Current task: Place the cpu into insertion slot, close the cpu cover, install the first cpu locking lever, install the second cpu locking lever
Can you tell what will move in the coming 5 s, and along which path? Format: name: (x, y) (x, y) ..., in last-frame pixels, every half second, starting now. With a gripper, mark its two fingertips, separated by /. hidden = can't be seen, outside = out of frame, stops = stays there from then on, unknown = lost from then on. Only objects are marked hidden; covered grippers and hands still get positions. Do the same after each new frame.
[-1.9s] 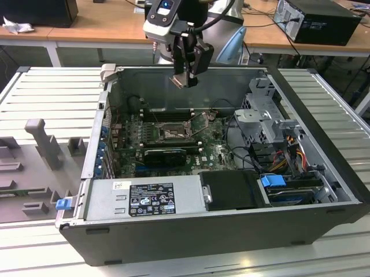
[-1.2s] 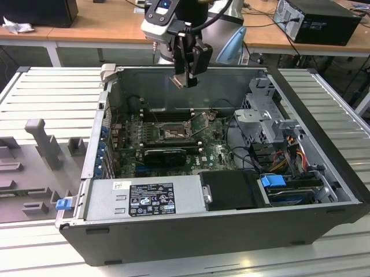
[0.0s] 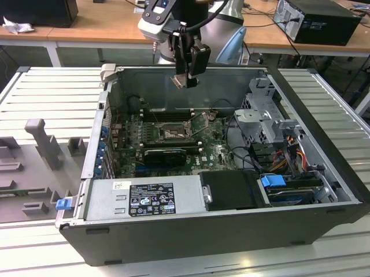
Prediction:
square silver CPU chip: (185, 80) (185, 80) (186, 80) (186, 81) (186, 81) (187, 81) (187, 82) (187, 82) (187, 83) (187, 85) (187, 88)
gripper: (190, 87)/(181, 76) (190, 87)/(182, 76) (189, 87)/(183, 76) (189, 88)/(184, 76) (189, 88)/(184, 76) (188, 88)/(185, 77) (188, 89)/(186, 77) (187, 89)/(187, 77) (186, 90)/(188, 78) (186, 93)/(187, 81) (186, 95)/(187, 84)

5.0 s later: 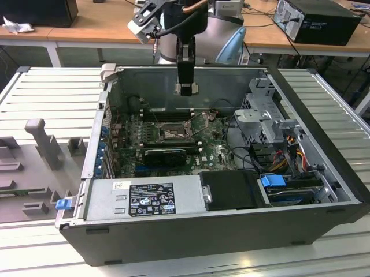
square silver CPU chip: (187, 88) (186, 92) (184, 95) (184, 98) (183, 101) (182, 103) (181, 106) (181, 108) (180, 110) (179, 113) (178, 113)
gripper: (186, 95)/(187, 84) (185, 98)/(186, 86) (184, 101)/(185, 89) (184, 104)/(184, 92) (183, 107)/(183, 96) (182, 110)/(182, 98) (181, 114)/(181, 102) (180, 117)/(180, 105) (180, 119)/(179, 107) stops

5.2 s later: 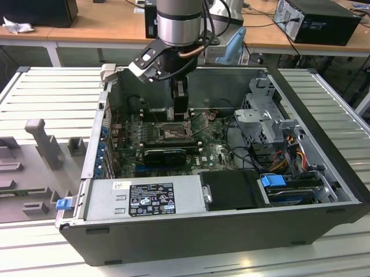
square silver CPU chip: (178, 114) (177, 116) (177, 118) (176, 121) (176, 122) (175, 123) (175, 124) (175, 126) (174, 128) stops
gripper: (178, 121)/(177, 109) (178, 124)/(176, 112) (178, 126)/(176, 114) (177, 128)/(176, 116) (177, 130)/(175, 118) (176, 130)/(174, 119) (176, 131)/(174, 120) (176, 133)/(174, 122) (175, 133)/(174, 122) (175, 136)/(174, 124) (175, 137)/(174, 125)

